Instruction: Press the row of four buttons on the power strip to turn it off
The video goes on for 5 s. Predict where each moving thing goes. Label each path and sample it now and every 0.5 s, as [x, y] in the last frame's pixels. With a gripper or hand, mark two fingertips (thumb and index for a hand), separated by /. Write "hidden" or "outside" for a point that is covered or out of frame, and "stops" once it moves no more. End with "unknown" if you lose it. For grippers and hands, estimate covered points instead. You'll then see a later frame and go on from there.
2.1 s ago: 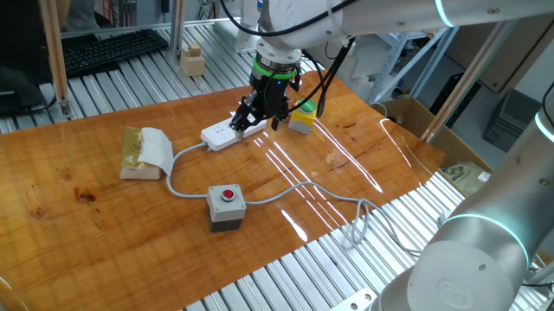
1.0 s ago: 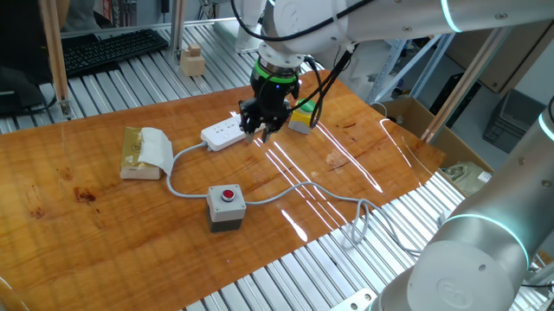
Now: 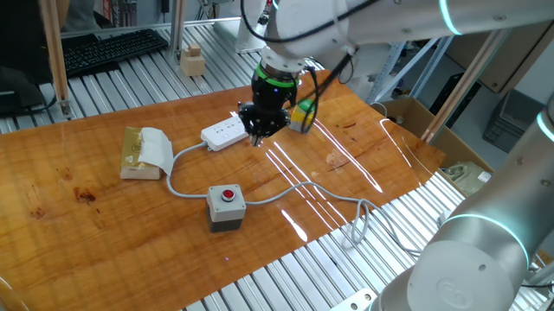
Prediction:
gripper: [254, 145]/[254, 145] [250, 145]/[250, 145] [252, 142]/[252, 142] [249, 137]/[249, 137] [244, 129]/[244, 129] [237, 125]/[237, 125] [232, 124]/[232, 124] stops

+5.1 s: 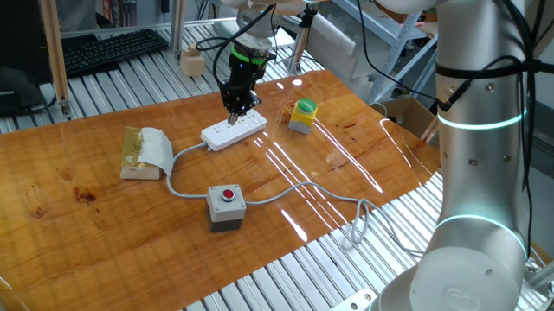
gripper: [231, 123]/[231, 123] [232, 124]/[232, 124] [231, 124]/[231, 124] [230, 125]/[231, 126] [229, 126]/[230, 127] [229, 126]/[230, 127] [229, 126]/[230, 127] [229, 126]/[230, 127] [224, 131]/[231, 136] [226, 125]/[237, 132] [227, 125]/[237, 132]

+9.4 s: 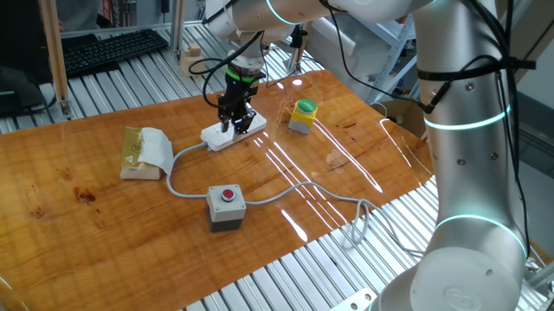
human hand: outside outside [95, 12]/[99, 19] [92, 20]/[94, 28] stops

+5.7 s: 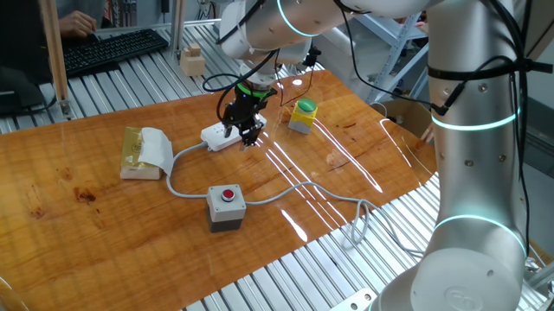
gripper: [228, 137]/[241, 150] [229, 137]/[241, 150] [232, 133]/[246, 145] [238, 134]/[253, 145] [240, 133]/[254, 145] [239, 130]/[253, 142] [239, 129]/[253, 141] [238, 130]/[252, 142] [238, 131]/[251, 143] [238, 131]/[252, 143] [243, 128]/[257, 139]

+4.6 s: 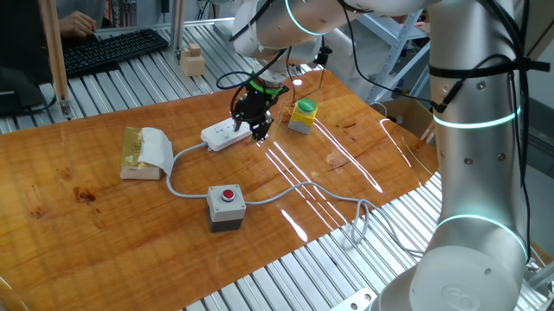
gripper: [238, 131]/[252, 143] [243, 128]/[257, 139] [244, 126]/[259, 137] [245, 126]/[260, 137] [244, 126]/[259, 137] [244, 127]/[259, 137] [244, 127]/[259, 137] [245, 126]/[259, 136] [249, 123]/[261, 135] stops

